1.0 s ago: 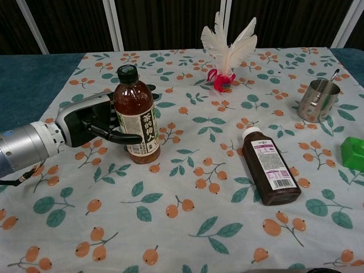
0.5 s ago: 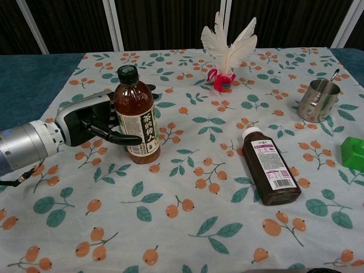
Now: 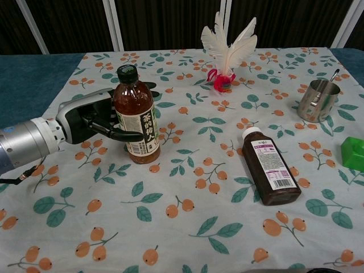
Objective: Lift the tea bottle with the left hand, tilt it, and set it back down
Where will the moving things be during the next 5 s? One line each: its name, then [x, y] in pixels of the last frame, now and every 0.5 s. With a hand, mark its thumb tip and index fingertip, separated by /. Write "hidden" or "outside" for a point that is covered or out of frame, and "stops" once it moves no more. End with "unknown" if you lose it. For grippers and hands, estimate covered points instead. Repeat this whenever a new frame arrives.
tea bottle with green cap: [137, 118] [137, 118] [141, 116] [141, 100] [140, 63] [131, 40] [148, 12] [148, 1] [126, 23] [118, 52] [128, 10]
left robot hand: [143, 136]/[155, 85] [145, 129]/[157, 87] [150, 124]/[164, 96] [152, 110]/[167, 84] [149, 81]/[165, 45] [131, 67]/[146, 17] outside outside [135, 18]/[155, 0] [121, 73]/[139, 26] outside

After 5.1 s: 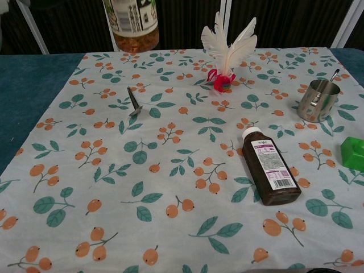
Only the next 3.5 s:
tea bottle with green cap: [129, 5] hidden [100, 24] [112, 54] [117, 77] [122, 99] [125, 113] [124, 123]
left robot hand: outside outside [110, 19]/[131, 1] [123, 72]/[142, 36] [128, 88]/[145, 59] [132, 106]/[147, 80] [134, 124]/[149, 89] [132, 143]/[147, 90]

